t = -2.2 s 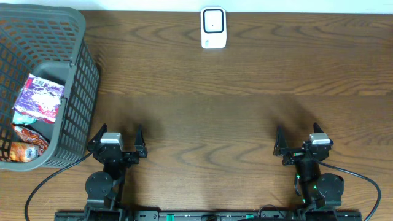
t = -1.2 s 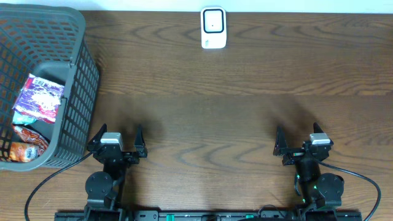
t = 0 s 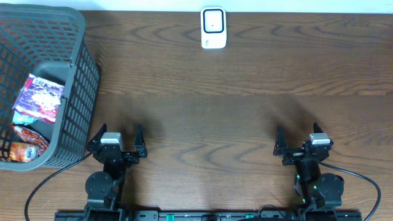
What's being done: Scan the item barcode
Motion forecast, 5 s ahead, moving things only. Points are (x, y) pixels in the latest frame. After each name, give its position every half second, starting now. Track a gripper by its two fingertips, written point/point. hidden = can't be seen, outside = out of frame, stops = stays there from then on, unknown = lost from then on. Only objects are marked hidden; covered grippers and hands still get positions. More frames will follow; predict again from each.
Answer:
robot's left gripper: (107, 124)/(139, 126) (107, 124)/(139, 126) (111, 123)/(143, 126) (118, 121)/(150, 127) (117, 120)/(149, 127) (118, 125)/(149, 130) (116, 126)/(147, 131) (117, 127)/(147, 131) (117, 127)/(147, 131) (114, 121)/(146, 126) (108, 114)/(142, 120)

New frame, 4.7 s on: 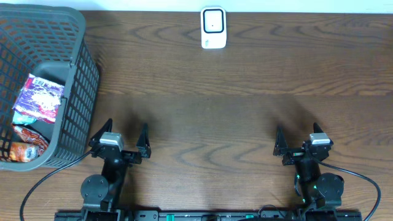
purple snack bag: (39, 98) (39, 98) (39, 98) (39, 98) (39, 98) (39, 98) (39, 98) (39, 98) (39, 98) (39, 98) (51, 90)
robot's left gripper: (112, 118)/(145, 124) (108, 114)/(143, 120) (115, 121)/(147, 126) (116, 123)/(147, 128) (116, 123)/(147, 127) (117, 111)/(152, 125) (56, 35)/(104, 38) outside/(2, 37) (12, 113)/(33, 87) (31, 114)/(49, 89) (47, 104)/(48, 103)

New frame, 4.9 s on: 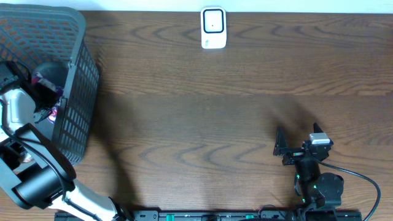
purple snack bag: (41, 98) (91, 62) (141, 26) (193, 63) (213, 89) (217, 95) stops
robot's left gripper: (47, 105)/(49, 103) outside/(0, 48) (144, 34)/(146, 34) (206, 89)/(224, 91) (95, 31)/(129, 26) outside/(5, 59) (12, 141)/(33, 115) (14, 142)/(34, 118) (25, 141)/(38, 127) (33, 129)/(34, 128) (23, 135)/(37, 118)

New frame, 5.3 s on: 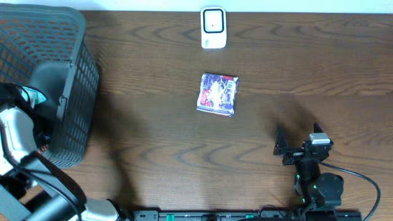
red-brown snack bar: (31, 138) hidden hidden hidden hidden (186, 90) stops
teal packet: (27, 106) (27, 106) (36, 94) (38, 90) stops
robot's left gripper: (33, 152)/(49, 133) (46, 159)/(58, 144) (54, 122)/(54, 121) (54, 45)/(55, 44) (171, 78)/(172, 78) (183, 101)/(194, 104) (71, 43)/(104, 36) outside/(10, 101) (9, 153)/(31, 131) (24, 152)/(36, 138) (36, 139)/(37, 137)

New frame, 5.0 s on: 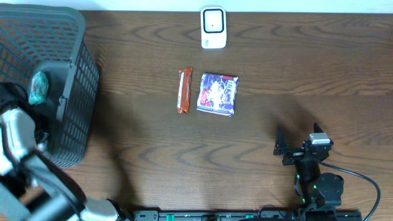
purple snack bag: (217, 95) (217, 95) (217, 95) (229, 95) (234, 96) stops
small orange packet: hidden hidden (178, 63) hidden (209, 95) stops
teal packet: (38, 89) (38, 89) (38, 89) (38, 89) (38, 89) (38, 89) hidden (39, 85) hidden (17, 29) (146, 58)
robot's left gripper: (34, 134)/(35, 133) (64, 29)/(65, 28) (179, 71)/(180, 71) (203, 92)/(205, 93) (197, 80)/(212, 82) (31, 31)/(53, 18) (16, 74)/(39, 69) (26, 91)/(46, 88) (33, 84)/(36, 83) (2, 16)/(6, 14) (164, 58)/(167, 58)

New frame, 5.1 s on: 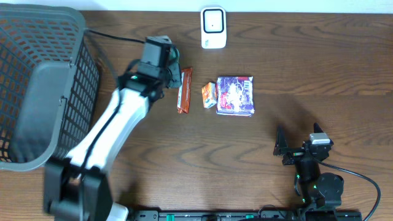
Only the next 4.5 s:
teal packet: (171, 63) (171, 93) stops
robot's left gripper: (169, 67)/(172, 67) (153, 77)/(176, 76) (129, 101)/(161, 97) stops
robot's right gripper: (279, 127)/(312, 124) (279, 127)/(312, 124) (279, 125)/(312, 121) (278, 136)/(306, 114) (262, 78)/(291, 70) (257, 75)/(283, 74) (246, 97)/(259, 100) (247, 102)/(247, 102) (302, 74)/(302, 74) (253, 83)/(275, 83)

